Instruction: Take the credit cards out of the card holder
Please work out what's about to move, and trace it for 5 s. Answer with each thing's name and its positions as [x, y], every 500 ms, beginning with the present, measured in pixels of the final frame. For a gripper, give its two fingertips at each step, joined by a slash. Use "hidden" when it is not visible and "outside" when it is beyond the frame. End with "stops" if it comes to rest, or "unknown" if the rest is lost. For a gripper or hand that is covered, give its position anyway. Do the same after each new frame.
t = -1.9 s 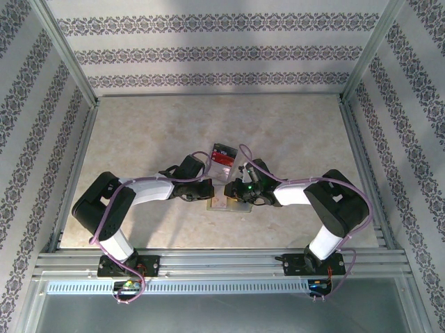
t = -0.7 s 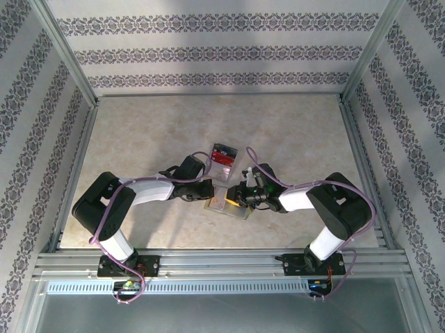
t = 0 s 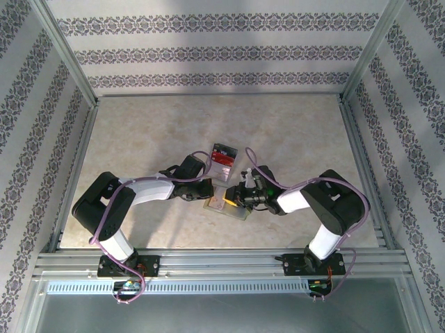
pale pink credit card: [218, 198] [219, 199] [226, 200] [237, 196] [235, 173] [223, 173] [223, 173] [222, 172] [222, 170] [221, 158] [218, 160]
robot's left gripper: [213, 193]/[213, 193] [213, 193]/[213, 193] [213, 193]/[214, 193] [205, 173]/[214, 173] [196, 154]/[209, 171] [213, 161]/[217, 183] [218, 174]/[218, 175] [219, 172]/[219, 172] [214, 162]/[217, 180] [169, 161]/[191, 177] [151, 173]/[175, 178]
robot's right gripper: [223, 197]/[224, 198] [225, 198]/[225, 199] [230, 200]/[230, 200] [243, 199]/[243, 199] [240, 172]/[240, 172] [229, 174]/[229, 174] [227, 176]/[227, 176] [226, 177]/[226, 173] [226, 172]/[226, 172] [226, 156]/[226, 156] [218, 160]/[218, 160]

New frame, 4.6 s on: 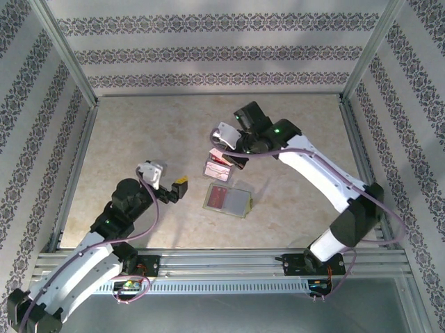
pale pink credit card: [220, 155] [218, 162] [218, 166] stops
robot's left gripper: [164, 164]/[186, 177] [151, 174]/[176, 179] [151, 175]/[176, 181] [152, 176]/[176, 182] [153, 176]/[177, 183] [154, 177]/[178, 183] [155, 175]/[179, 180] [171, 179]/[189, 181] [194, 191]/[207, 189] [209, 195]/[219, 194] [210, 197]/[219, 196]
robot's right gripper: [224, 155]/[224, 155] [217, 160]/[217, 160] [217, 162]/[217, 162] [218, 163]/[218, 163] [218, 163]/[218, 163] [217, 163]/[218, 161] [218, 159]/[221, 153] [246, 160]/[257, 155] [253, 194]/[267, 197] [243, 201]/[255, 204] [245, 202]/[255, 205]

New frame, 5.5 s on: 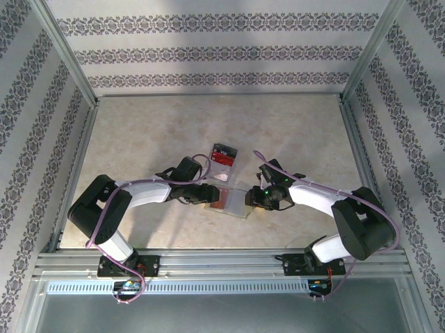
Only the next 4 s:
robot's left gripper: [212, 199]/[220, 198] [218, 200]/[226, 199] [223, 199]/[230, 199] [230, 196]/[238, 197] [231, 193]/[238, 193] [225, 193]/[230, 193] [224, 193]/[229, 193] [219, 189]/[225, 188] [217, 193]/[223, 193]

